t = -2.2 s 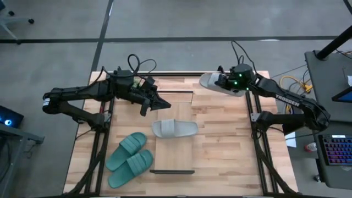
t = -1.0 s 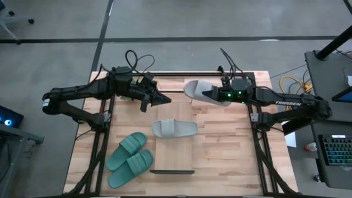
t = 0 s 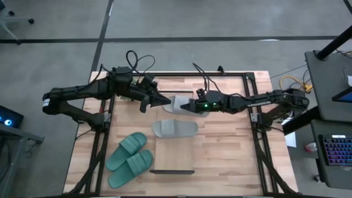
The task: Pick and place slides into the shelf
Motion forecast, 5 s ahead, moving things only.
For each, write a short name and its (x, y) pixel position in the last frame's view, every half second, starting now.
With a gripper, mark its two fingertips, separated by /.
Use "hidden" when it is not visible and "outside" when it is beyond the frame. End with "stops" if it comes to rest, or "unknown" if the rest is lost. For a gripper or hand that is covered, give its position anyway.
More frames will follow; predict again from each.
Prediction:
gray slide sandal: (186, 106) (178, 103) (173, 103) (174, 104) (175, 105) (175, 106) (174, 107) (174, 108) (174, 109) stops
robot's right gripper: (180, 106)/(180, 106) (170, 105)/(170, 105) (166, 107)/(167, 107) (167, 106)/(167, 106) (168, 108)/(168, 108) (168, 108)/(169, 108) (169, 109)/(169, 109) (166, 109)/(166, 109) (163, 111)/(164, 111) (166, 111)/(166, 111) (168, 113)/(168, 113)

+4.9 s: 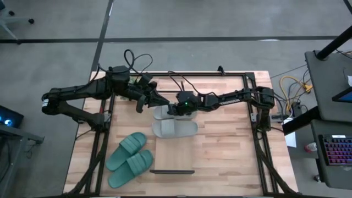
robot's left gripper: (169, 102)/(169, 102) (169, 102)/(169, 102) (169, 102)/(169, 102) (169, 102)/(169, 102) (169, 102)/(169, 102) (169, 102)/(169, 102) (169, 102)/(169, 102) (169, 102)/(169, 102) (165, 107)/(165, 107) (153, 101)/(153, 101) (144, 99)/(144, 99)
robot's right gripper: (168, 113)/(168, 113) (168, 113)/(168, 113) (168, 113)/(169, 113) (167, 113)/(170, 113) (167, 113)/(170, 113) (167, 114)/(170, 114) (169, 110)/(173, 109) (173, 110)/(178, 109) (175, 109)/(180, 108) (179, 102)/(184, 101) (183, 98)/(187, 97)

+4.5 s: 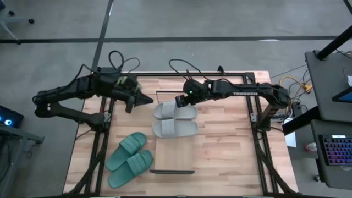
robot's left gripper: (153, 101)/(153, 101) (144, 99)/(144, 99) (139, 100)/(139, 100) (138, 103)/(138, 103) (141, 108)/(141, 108) (143, 113)/(143, 113) (139, 119)/(139, 119) (140, 129)/(140, 129) (137, 138)/(137, 138) (128, 146)/(128, 146) (122, 158)/(122, 158)
robot's right gripper: (179, 102)/(184, 101) (183, 98)/(187, 97) (187, 92)/(190, 91) (188, 90)/(189, 90) stops

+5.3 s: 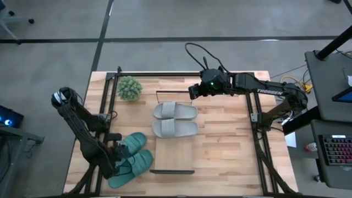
green slide sandal: (127, 151) (127, 151) (127, 151) (127, 151) (127, 151) (128, 150) (128, 149) (128, 147) (124, 148) (127, 141) (130, 133)
robot's left gripper: (123, 154)/(123, 154) (120, 149)/(120, 149) (121, 146)/(121, 151) (123, 144)/(123, 149) (125, 146)/(125, 151) (127, 144)/(128, 149) (129, 142)/(129, 147) (129, 144)/(129, 144) (124, 140)/(124, 140) (121, 135)/(121, 135) (125, 128)/(125, 128)

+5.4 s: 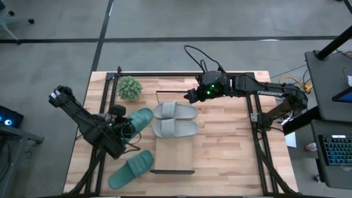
green slide sandal: (133, 128) (139, 114) (146, 111) (152, 107) (153, 108) (153, 108) (153, 107) (153, 106) (151, 106) (151, 107) (156, 111)
robot's left gripper: (132, 119)/(132, 119) (135, 106)/(135, 106) (143, 104)/(143, 104) (149, 101)/(149, 101) (150, 101)/(150, 101) (151, 102)/(151, 102) (150, 101)/(151, 102) (147, 92)/(151, 100) (132, 73)/(141, 82) (130, 72)/(139, 80) (122, 67)/(131, 75)
robot's right gripper: (185, 97)/(186, 96) (182, 97)/(184, 96) (178, 94)/(183, 94) (172, 93)/(176, 94) (167, 96)/(171, 97) (168, 96)/(169, 96) (168, 96)/(169, 96) (168, 94)/(169, 95) (169, 91)/(170, 91) (169, 95)/(170, 95) (175, 104)/(175, 104)

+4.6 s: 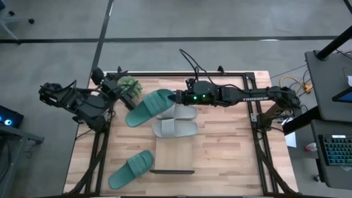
gray slide sandal: (175, 112) (175, 112) (175, 112) (175, 112) (175, 112) (175, 112) (175, 112) (175, 111) (175, 107) stops
gray slide sandal: (175, 129) (175, 129) (175, 129) (175, 129) (175, 129) (175, 129) (175, 129) (175, 127) (175, 123) stops
green slide sandal: (151, 108) (157, 112) (166, 111) (167, 122) (169, 133) (172, 142) (173, 146) (174, 145) (173, 140) stops
wooden shelf with black frame: (174, 134) (174, 134) (174, 134) (174, 134) (174, 134) (174, 134) (174, 134) (174, 133) (173, 128) stops
robot's left gripper: (128, 71)/(137, 79) (122, 67)/(131, 75) (123, 67)/(132, 76) (120, 65)/(129, 74) (119, 65)/(128, 74) (119, 65)/(128, 74) (119, 63)/(128, 72) stops
robot's right gripper: (169, 97)/(170, 97) (177, 104)/(178, 105) (187, 108)/(187, 109) (188, 119)/(189, 120) (188, 131)/(189, 132) (192, 142)/(193, 142) (192, 145)/(192, 145) (193, 142)/(194, 142) (192, 137)/(192, 137) stops

